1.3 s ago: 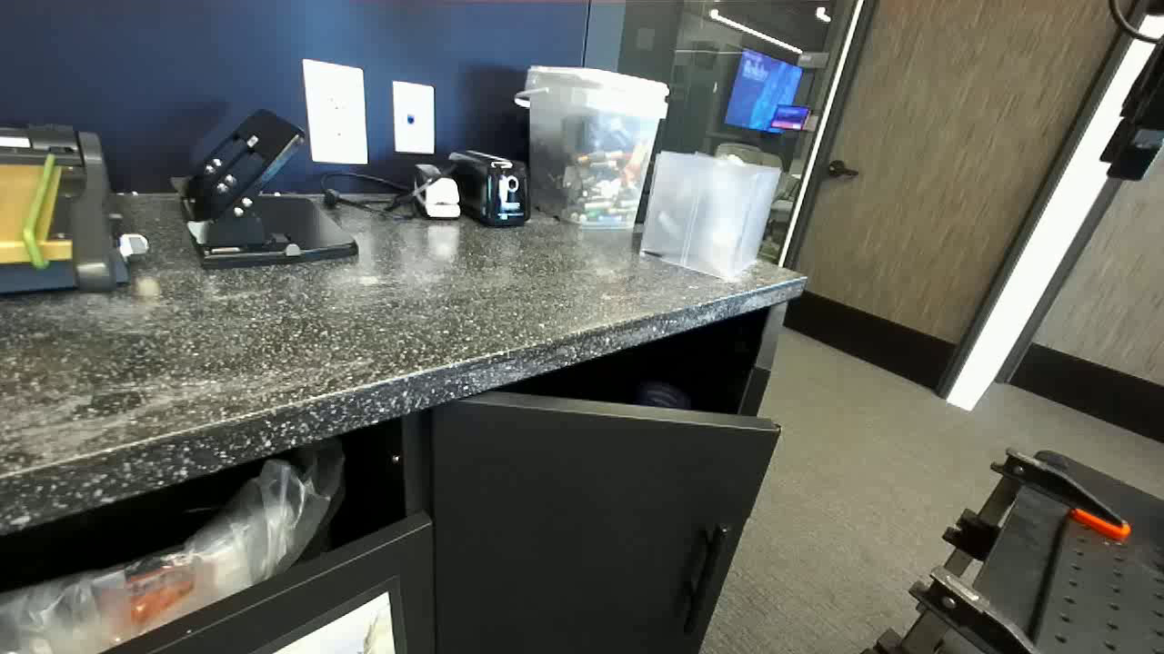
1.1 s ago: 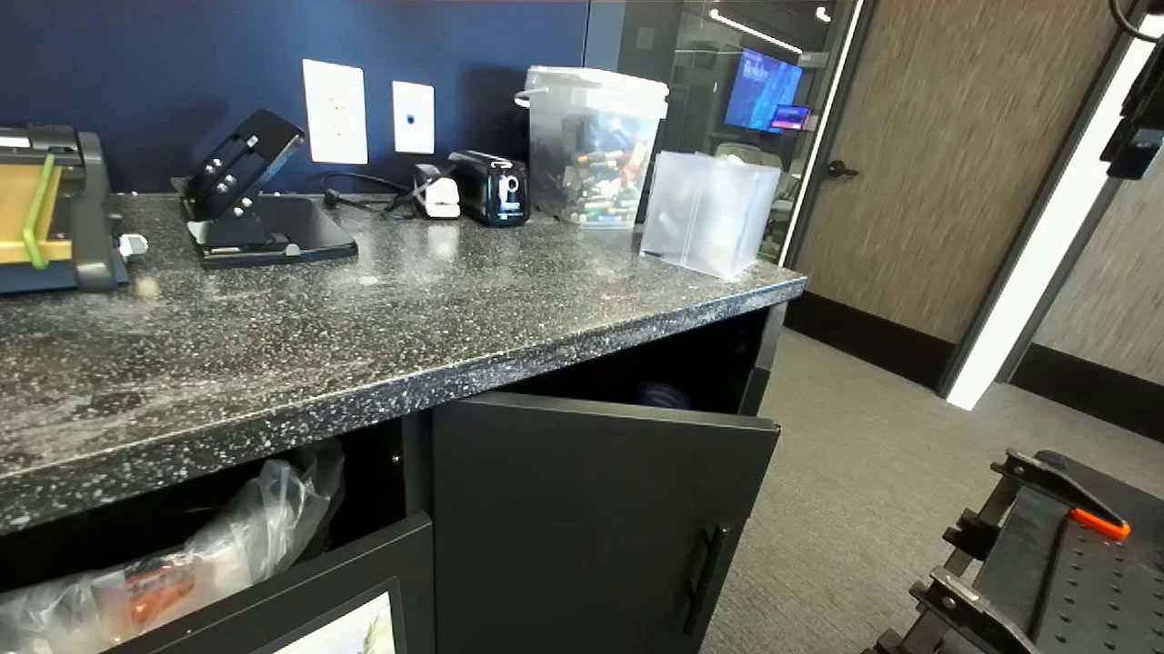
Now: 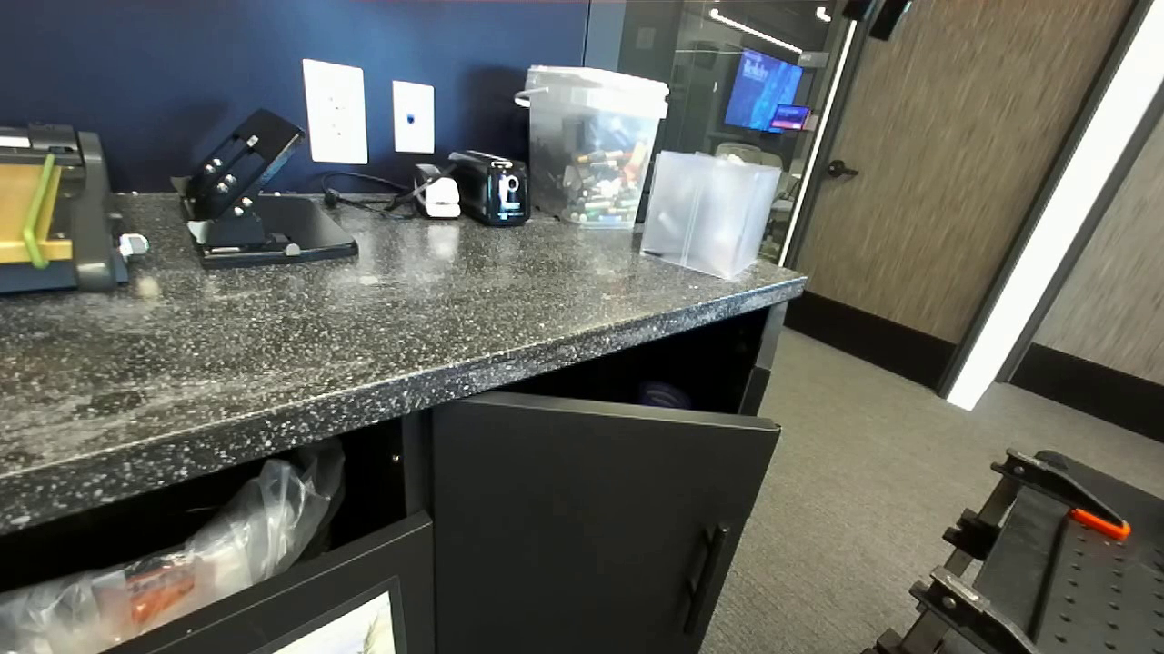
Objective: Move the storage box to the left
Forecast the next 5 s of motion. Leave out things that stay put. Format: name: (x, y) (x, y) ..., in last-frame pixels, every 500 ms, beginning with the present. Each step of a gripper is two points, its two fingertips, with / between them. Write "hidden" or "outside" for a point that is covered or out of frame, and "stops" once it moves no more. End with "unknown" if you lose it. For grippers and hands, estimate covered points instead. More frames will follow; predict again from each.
translucent plastic storage box: (709, 214) (709, 214) (709, 214) (709, 214) (709, 214) (713, 215) (727, 216) (687, 182) (564, 184) (519, 219) (522, 227)
gripper: (876, 36)/(851, 20) (788, 102)/(748, 95) (747, 141)/(702, 137) (723, 156)/(678, 154) (711, 175)/(668, 175) (697, 192)/(680, 193) (694, 188)/(690, 188) (654, 138)/(650, 138) (514, 135)/(509, 134) (454, 171)/(448, 172) (483, 149)/(444, 151)

